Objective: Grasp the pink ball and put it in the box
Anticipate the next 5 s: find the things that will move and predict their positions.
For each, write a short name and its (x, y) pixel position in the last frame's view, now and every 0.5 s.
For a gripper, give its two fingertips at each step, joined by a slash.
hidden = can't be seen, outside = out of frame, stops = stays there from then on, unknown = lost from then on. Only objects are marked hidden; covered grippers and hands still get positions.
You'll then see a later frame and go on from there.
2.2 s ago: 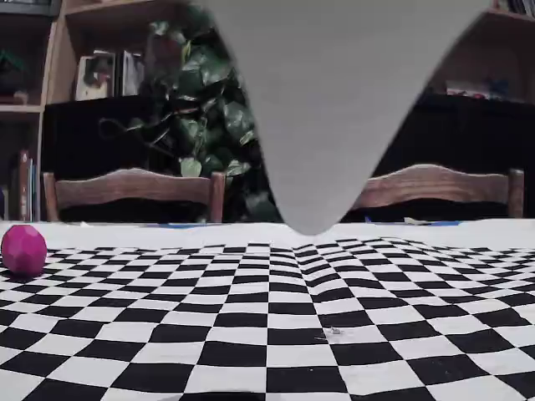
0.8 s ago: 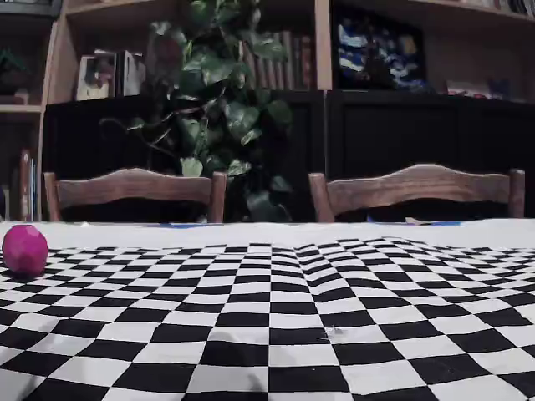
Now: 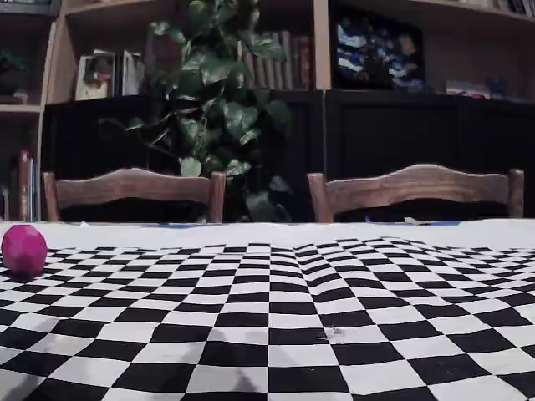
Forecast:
pink faceted ball: (24, 251) (95, 250) (152, 250) (188, 249) (223, 249) (234, 248) (237, 248) stops
white robot gripper: outside outside outside outside outside outside outside (154, 65)/(329, 53) (164, 82)/(325, 72) (175, 102)/(322, 93) (186, 137)/(318, 129)

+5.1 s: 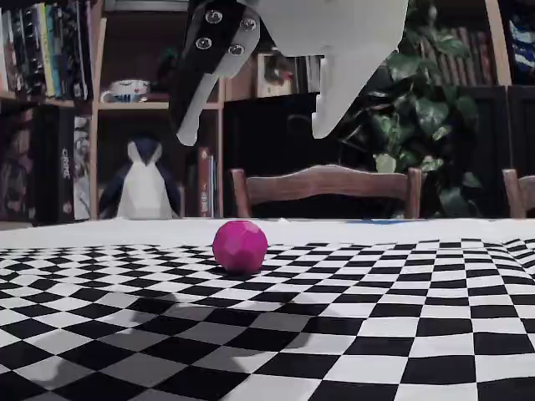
pink faceted ball: (240, 247) (250, 247) (254, 246) (253, 246) (253, 246) (254, 246) (257, 246) (259, 246) stops
white robot gripper: (188, 144)/(318, 136) (195, 161)/(316, 154) (200, 175)/(314, 169) (204, 187)/(313, 181) (208, 199)/(312, 194) (211, 210)/(311, 205) (213, 221)/(310, 217) (215, 227)/(310, 223) (217, 231)/(309, 226) (217, 235)/(309, 231) (218, 239)/(309, 235)

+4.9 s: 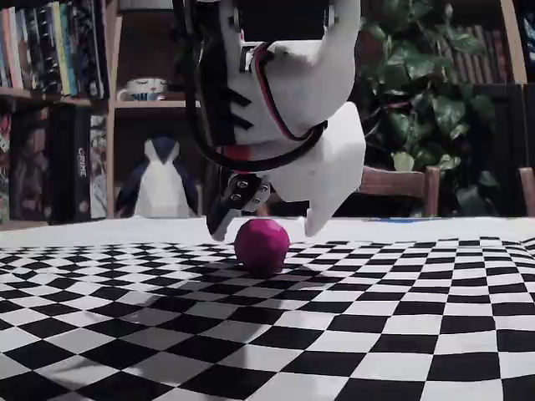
pink faceted ball: (262, 246) (262, 246) (262, 246) (262, 245) (268, 244) (275, 244) (281, 232) (281, 179) (280, 127) (279, 84) (279, 44)
white robot gripper: (218, 239)/(309, 235) (219, 241)/(309, 237) (220, 246)/(309, 241) (220, 259)/(309, 254) (229, 261)/(310, 256) (240, 260)/(310, 256) (249, 249)/(310, 245) (247, 198)/(311, 193) (245, 149)/(312, 144) (241, 108)/(312, 102) (239, 69)/(315, 64)

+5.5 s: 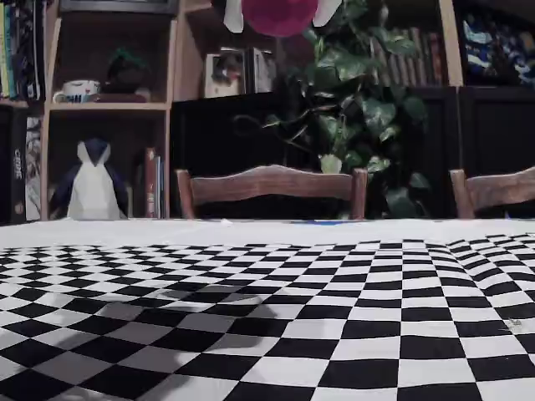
pink faceted ball: (279, 3) (277, 1) (276, 0) (275, 0) (275, 0) (276, 0) (276, 0) (276, 11) (276, 22) (277, 33) (277, 38)
white robot gripper: (236, 31)/(318, 25) (232, 20)/(320, 13) (229, 10)/(321, 4) (228, 4)/(322, 1) (227, 3)/(322, 0) (226, 3)/(323, 0) (225, 3)/(324, 0) (223, 24)/(325, 20) (222, 46)/(326, 40) (220, 68)/(327, 60) (220, 73)/(326, 66)

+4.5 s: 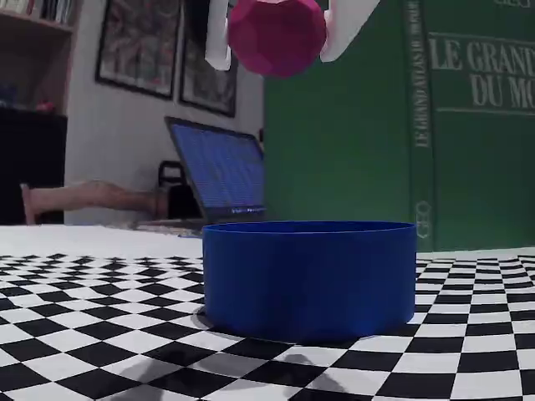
pink faceted ball: (277, 33) (277, 38) (277, 43) (277, 55) (277, 72) (277, 89) (278, 107) (279, 126) (279, 146) (279, 166) (280, 177)
white robot gripper: (220, 68)/(327, 60) (220, 73)/(326, 66) (220, 79)/(326, 71) (221, 90)/(325, 83) (224, 105)/(324, 98) (227, 121)/(323, 114) (230, 136)/(321, 130) (233, 153)/(320, 148) (234, 172)/(319, 167) (236, 191)/(318, 185) (236, 202)/(319, 196)

